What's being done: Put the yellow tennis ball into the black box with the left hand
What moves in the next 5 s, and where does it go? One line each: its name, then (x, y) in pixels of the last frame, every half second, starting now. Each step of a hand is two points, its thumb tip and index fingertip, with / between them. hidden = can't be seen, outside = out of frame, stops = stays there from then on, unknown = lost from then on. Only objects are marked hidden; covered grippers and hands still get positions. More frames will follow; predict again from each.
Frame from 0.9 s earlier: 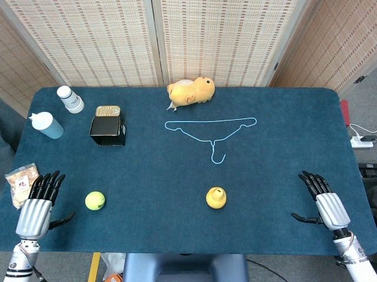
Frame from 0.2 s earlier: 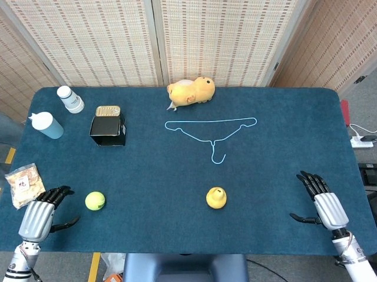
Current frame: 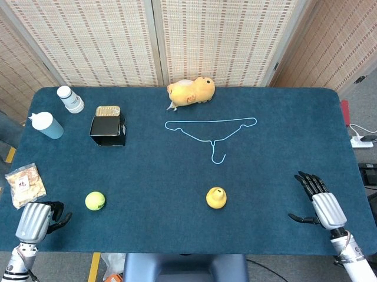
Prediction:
yellow tennis ball: (95, 201) (95, 202) (95, 203) (95, 203) (96, 199) (100, 189) (104, 180) (106, 172) (107, 164) (109, 157) (109, 140)
left robot hand: (71, 213)/(57, 220) (70, 242)/(65, 249) (92, 240)/(87, 247) (99, 228)/(93, 235) (105, 216)/(99, 223) (108, 204)/(103, 210) (112, 195)/(106, 201) (117, 186)/(110, 192) (119, 177)/(112, 183) (125, 175)/(119, 175) (132, 176)/(128, 156)

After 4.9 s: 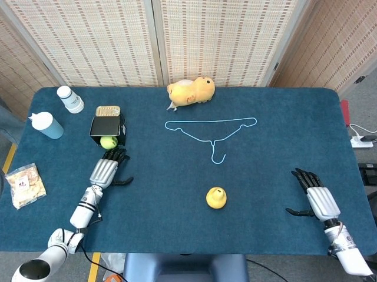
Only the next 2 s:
left robot hand: (133, 177)/(130, 157) (127, 172)/(120, 148) (126, 173)/(119, 148) (122, 176)/(115, 151) (111, 187)/(104, 162)

